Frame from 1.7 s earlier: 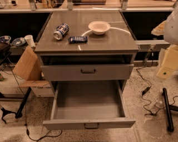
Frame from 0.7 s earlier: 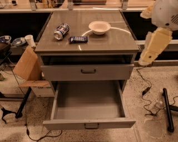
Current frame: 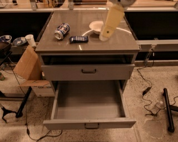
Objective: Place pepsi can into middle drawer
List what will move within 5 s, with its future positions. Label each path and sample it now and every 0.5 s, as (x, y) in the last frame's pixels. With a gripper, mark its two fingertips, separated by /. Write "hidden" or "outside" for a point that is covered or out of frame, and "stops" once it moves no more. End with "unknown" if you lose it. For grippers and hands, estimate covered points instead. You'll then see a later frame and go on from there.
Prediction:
robot gripper with yellow fingers: (103, 39)/(102, 0) (76, 34)/(81, 0) (63, 32)/(72, 2) (57, 31)/(69, 4) (48, 30)/(65, 10) (45, 29)/(65, 16) (46, 29)/(67, 18) (48, 29)/(68, 18) (50, 29)/(70, 18) (51, 30)/(70, 19) (51, 32)/(70, 21)

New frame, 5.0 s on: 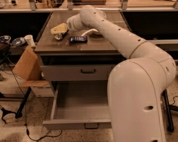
blue pepsi can: (61, 31) (61, 31) (61, 31) (61, 31) (61, 31) (61, 31) (61, 31) (60, 31) (60, 31) (63, 31) (68, 37)
robot gripper with yellow fingers: (51, 32)/(70, 21) (52, 32)/(69, 21) (53, 32)/(69, 22) (54, 33)/(68, 23) (54, 34)/(67, 25) (54, 35)/(66, 26) (54, 34)/(64, 26) (54, 34)/(62, 27) (54, 33)/(63, 26) (57, 34)/(66, 26) (62, 40)/(71, 31)

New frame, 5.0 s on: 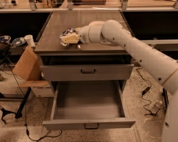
blue pepsi can: (68, 37) (73, 45) (79, 52) (84, 60) (84, 68) (81, 77) (79, 85) (78, 91) (77, 94) (76, 97) (75, 99)
robot gripper with yellow fingers: (62, 40)/(71, 31) (67, 49)/(77, 38) (72, 58)/(84, 46) (77, 66)/(90, 54) (77, 74)/(90, 62) (74, 82)/(86, 72) (73, 89)/(84, 80) (72, 94)/(83, 87) (71, 97)/(82, 90) (70, 99)/(80, 94) (70, 102)/(79, 96)

